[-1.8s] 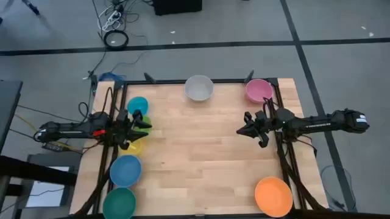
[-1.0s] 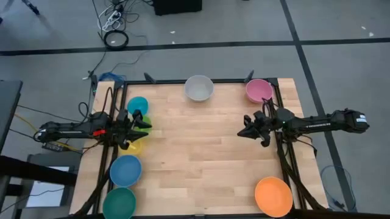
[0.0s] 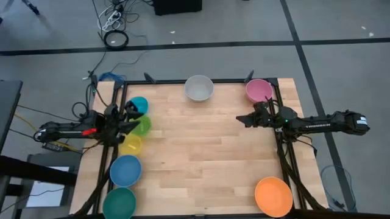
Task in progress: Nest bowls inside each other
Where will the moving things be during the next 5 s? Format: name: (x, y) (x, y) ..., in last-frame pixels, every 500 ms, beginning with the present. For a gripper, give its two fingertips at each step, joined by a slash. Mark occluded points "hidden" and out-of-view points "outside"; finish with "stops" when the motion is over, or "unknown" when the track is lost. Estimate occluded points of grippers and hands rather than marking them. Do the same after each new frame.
grey bowl: (199, 88) (199, 88) (199, 88) (199, 88) (199, 88) (199, 89) (194, 95) (192, 108) (193, 121) (193, 133) (193, 133)
robot's left gripper: (144, 114)/(141, 122) (161, 109)/(163, 114) (190, 106)/(193, 112) (195, 96)/(197, 104) (195, 96)/(196, 103) (194, 97)/(194, 104) (192, 105)/(192, 106) (198, 131)/(198, 131) (194, 145)/(194, 146) (195, 143)/(195, 153) (205, 126)/(207, 139)
robot's right gripper: (236, 117)/(236, 117) (235, 115)/(235, 115) (235, 108)/(235, 108) (235, 107)/(235, 107) (236, 106)/(236, 106) (236, 106)/(236, 106) (236, 105)/(236, 105) (236, 106)/(236, 106) (236, 118)/(235, 118) (238, 135)/(234, 132) (244, 162)/(242, 157)

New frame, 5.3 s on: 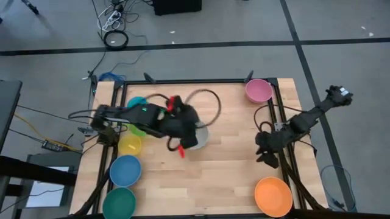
orange bowl: (274, 196) (274, 196) (274, 196) (264, 189) (239, 170) (215, 152) (195, 138) (195, 134) (199, 137) stops
robot's left gripper: (190, 111)/(195, 124) (171, 104)/(178, 118) (170, 108)/(176, 122) (169, 112)/(176, 126) (166, 112)/(173, 126) (166, 113)/(173, 128) (165, 120)/(170, 135) (161, 126)/(165, 142) (157, 128)/(161, 143) stops
robot's right gripper: (258, 161)/(257, 155) (270, 178)/(270, 171) (272, 181)/(274, 173) (272, 177)/(272, 176) (244, 160)/(244, 160) (218, 133)/(218, 133) (195, 121)/(195, 121) (197, 118)/(197, 118) (200, 126)/(200, 120) (199, 118)/(200, 112) (198, 129)/(198, 129)

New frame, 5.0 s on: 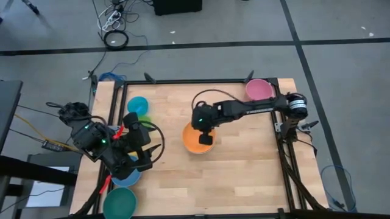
blue bowl: (126, 170) (126, 170) (126, 170) (126, 170) (126, 170) (126, 170) (126, 170) (126, 170) (138, 164) (170, 142) (190, 137)
robot's left gripper: (156, 130)/(160, 144) (155, 133)/(159, 147) (154, 136)/(158, 151) (149, 149)/(153, 160) (143, 169)/(147, 179) (128, 186)/(132, 194) (131, 179)/(137, 187) (134, 180)/(138, 186) (146, 176)/(146, 176) (174, 159)/(174, 159) (191, 151)/(191, 151)
robot's right gripper: (198, 129)/(198, 129) (200, 138)/(200, 138) (198, 143)/(198, 143) (212, 125)/(212, 125) (243, 129)/(243, 129) (242, 127)/(242, 127) (242, 127)/(242, 127) (242, 126)/(242, 126) (243, 125)/(243, 125) (245, 123)/(245, 123) (247, 121)/(247, 121)

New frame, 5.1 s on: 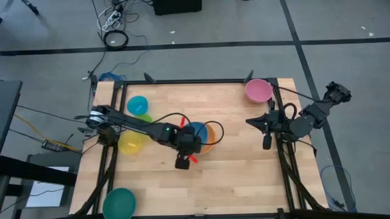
dark green bowl: (119, 204) (119, 204) (119, 204) (119, 204) (119, 204) (119, 204) (120, 204) (122, 205) (133, 204) (150, 188) (175, 160)
robot's left gripper: (193, 152)/(193, 152) (197, 151)/(197, 153) (198, 147)/(198, 153) (188, 131)/(190, 141) (156, 163)/(159, 174) (127, 202)/(127, 213) (122, 186)/(122, 197) (129, 186)/(129, 196) (134, 189)/(134, 190) (150, 171)/(150, 172) (175, 142)/(175, 142)

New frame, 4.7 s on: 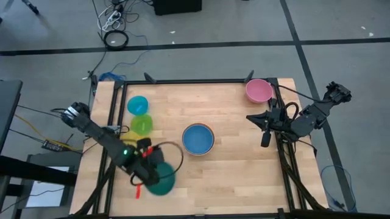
dark green bowl: (159, 179) (186, 147) (192, 142) (196, 140) stops
pink bowl: (259, 91) (259, 91) (259, 91) (259, 91) (259, 91) (259, 91) (259, 91) (259, 91) (259, 91) (259, 91) (244, 94)
robot's left gripper: (158, 160)/(158, 161) (183, 131)/(183, 132) (189, 126)/(189, 126) (191, 126)/(192, 128) (196, 117)/(200, 125) (177, 100)/(183, 110) (155, 97)/(162, 107) (145, 98)/(153, 108) (143, 99)/(151, 108) (143, 99)/(151, 109) (138, 97)/(146, 106)
robot's right gripper: (247, 117)/(247, 117) (247, 118)/(247, 118) (247, 118)/(247, 118) (247, 118)/(247, 118) (247, 118)/(247, 118) (250, 112)/(251, 111) (239, 107)/(241, 105) (240, 101)/(245, 98) (248, 99)/(253, 96) (247, 103)/(250, 101) (234, 105)/(234, 105)

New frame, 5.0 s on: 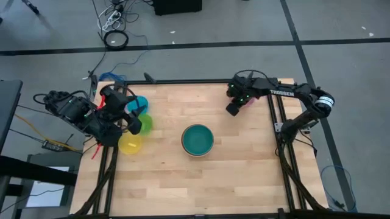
pink bowl: (244, 94) (208, 106) (204, 119) (200, 132) (199, 139) (202, 137) stops
robot's left gripper: (138, 97)/(146, 106) (132, 92)/(141, 100) (130, 89)/(138, 97) (130, 90)/(138, 98) (132, 94)/(141, 102) (134, 97)/(142, 105) (134, 98)/(142, 106) (139, 120)/(146, 129) (133, 145)/(140, 152) (128, 151)/(135, 157) (131, 151)/(137, 157)
robot's right gripper: (234, 105)/(234, 105) (207, 120)/(207, 120) (200, 148)/(200, 148) (197, 153)/(196, 149) (198, 154)/(198, 152) (202, 151)/(202, 151) (198, 152)/(198, 149) (200, 127)/(200, 122) (229, 85)/(231, 80) (236, 80)/(238, 75) (235, 80)/(238, 75)

